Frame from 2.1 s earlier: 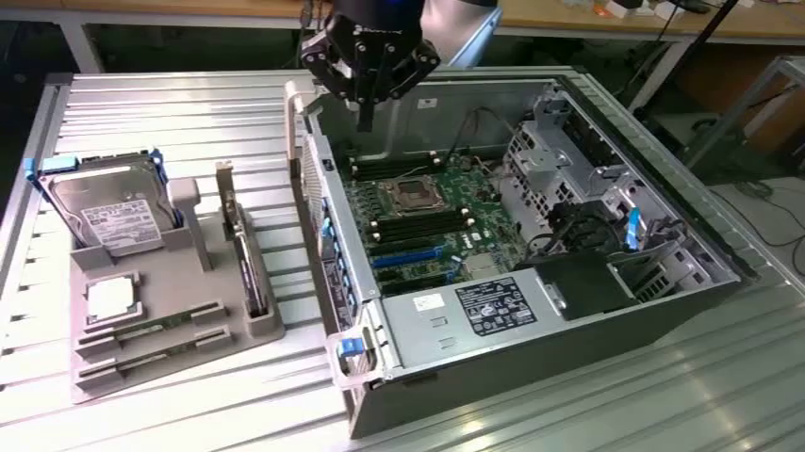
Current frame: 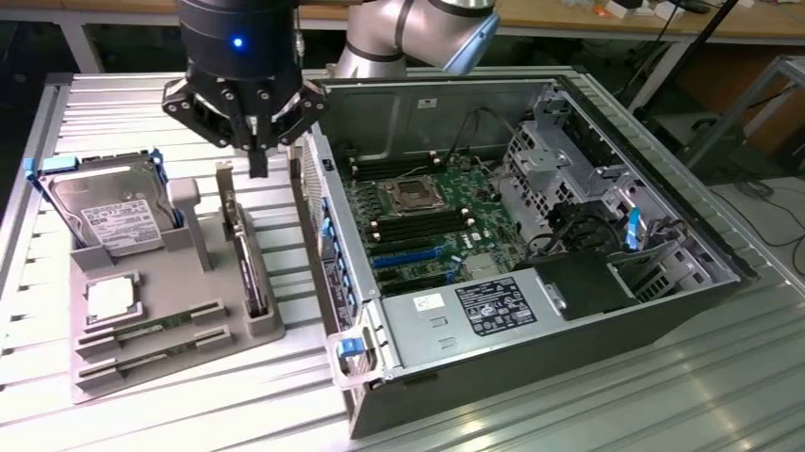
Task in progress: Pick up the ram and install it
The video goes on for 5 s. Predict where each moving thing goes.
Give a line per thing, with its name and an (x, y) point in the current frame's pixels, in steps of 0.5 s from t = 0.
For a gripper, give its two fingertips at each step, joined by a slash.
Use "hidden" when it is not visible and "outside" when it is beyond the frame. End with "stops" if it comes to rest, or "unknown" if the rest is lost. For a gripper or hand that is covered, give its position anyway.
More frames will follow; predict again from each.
gripper: (261, 171)/(260, 171) (220, 176)/(219, 176) (182, 176)/(181, 176) (141, 181)/(140, 181) (132, 183)/(132, 183) (132, 183)/(132, 183) (132, 182)/(131, 182) (142, 182)/(119, 186) (148, 184)/(114, 192) (149, 190)/(117, 201) (150, 196)/(120, 210)

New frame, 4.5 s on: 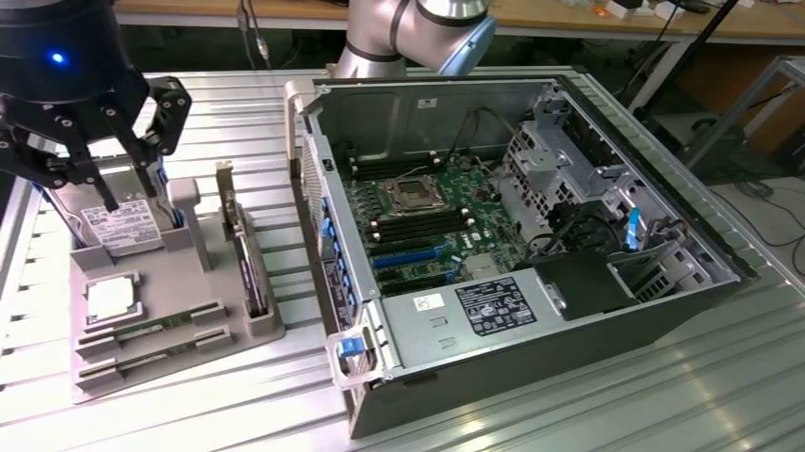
gripper: (149, 190)/(117, 201) (150, 196)/(120, 210) (150, 204)/(124, 221) (150, 215)/(126, 233) (149, 229)/(128, 249) (149, 234)/(130, 255) (148, 242)/(134, 263) (149, 251)/(139, 273) (150, 262)/(146, 284) (150, 269)/(151, 291) (151, 289)/(152, 312)

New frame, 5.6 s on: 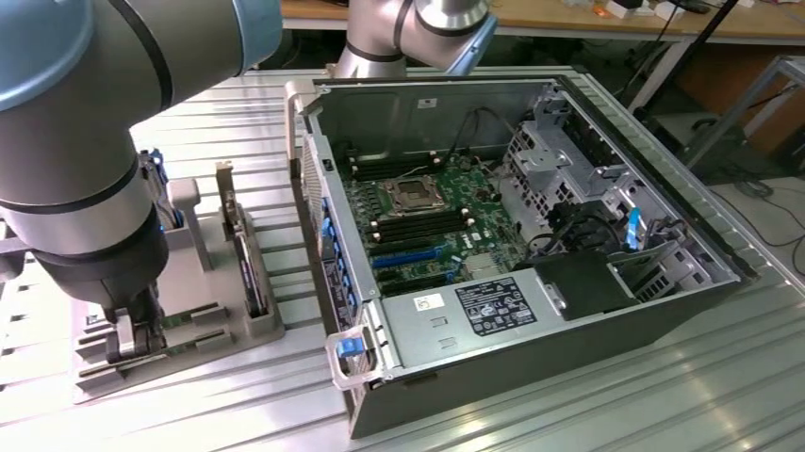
green RAM stick: (153, 357) (153, 357) (153, 357) (153, 357) (153, 357) (153, 357) (153, 357) (153, 357) (152, 355) (146, 346) (137, 333)
gripper: (152, 320)/(153, 344) (153, 327)/(155, 351) (157, 339)/(158, 363) (159, 337)/(161, 361) (162, 340)/(164, 363) (163, 338)/(165, 360) (164, 342)/(166, 363) (164, 349)/(166, 363) (165, 354)/(165, 357) (159, 346)/(160, 349) (149, 330)/(149, 334)

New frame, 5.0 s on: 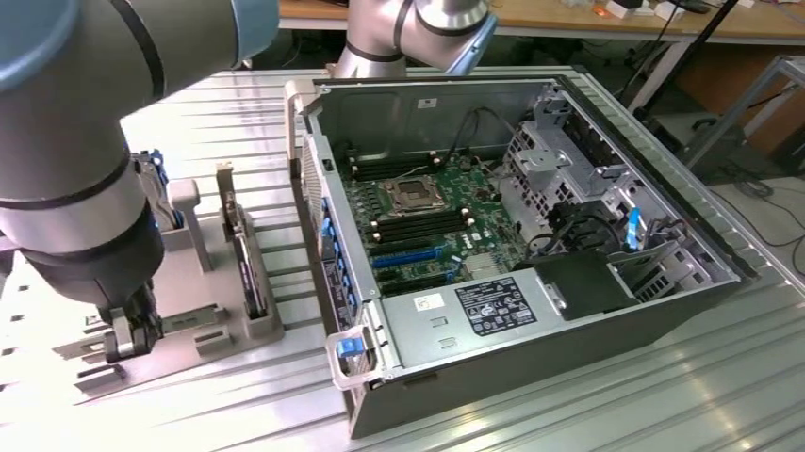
green RAM stick: (137, 333) (122, 302) (119, 272) (134, 242) (166, 229) (204, 219) (251, 208) (288, 195) (318, 181) (348, 172) (379, 164)
gripper: (149, 330)/(149, 334) (138, 307)/(138, 311) (129, 269)/(129, 273) (145, 241)/(146, 245) (183, 225)/(184, 229) (215, 218)/(216, 222) (268, 205)/(269, 208) (303, 193)/(304, 196) (320, 181)/(321, 184) (347, 171)/(349, 174) (377, 162)/(378, 165)

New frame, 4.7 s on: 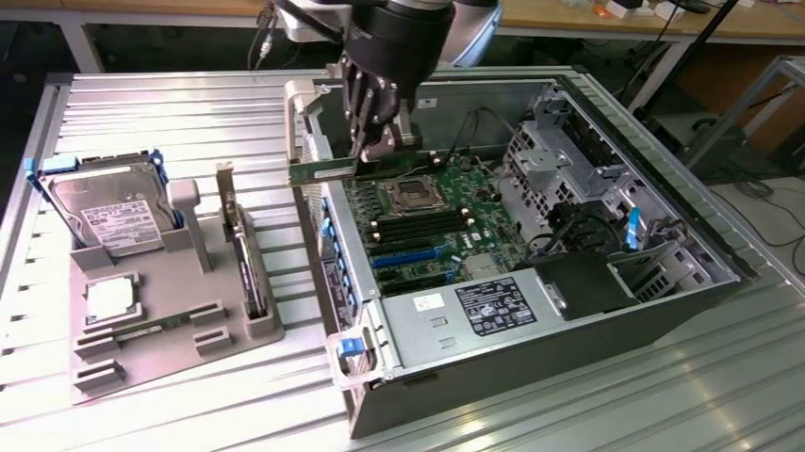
green RAM stick: (360, 168) (392, 161) (421, 154) (439, 150) (457, 147) (453, 155) (450, 164) (447, 172) (443, 177) (441, 180) (443, 190)
gripper: (359, 167)/(361, 170) (394, 158)/(396, 161) (425, 151)/(427, 154) (448, 147)/(450, 150) (457, 146)/(458, 148) (456, 148)/(457, 151) (451, 164)/(453, 167) (447, 174)/(449, 177) (443, 179)/(445, 182) (439, 181)/(441, 183) (441, 190)/(442, 192)

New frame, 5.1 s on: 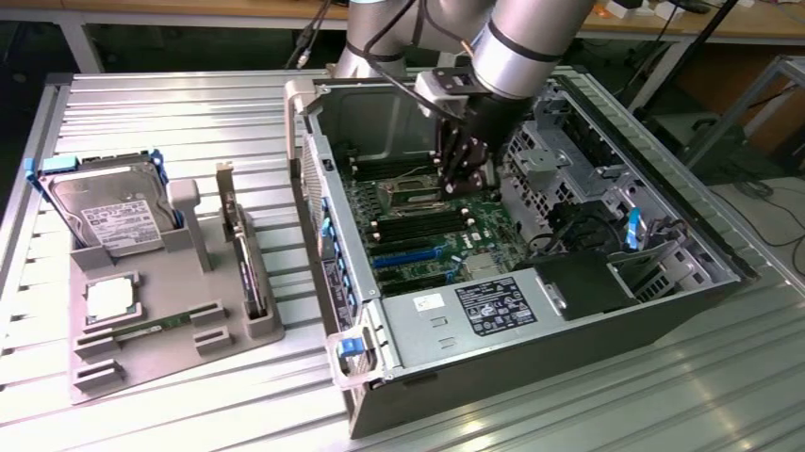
green RAM stick: (444, 192) (441, 202) (438, 210) (436, 214) (434, 218) stops
gripper: (441, 194)/(442, 196) (440, 204)/(441, 207) (437, 210)/(438, 212) (434, 216)/(436, 219) stops

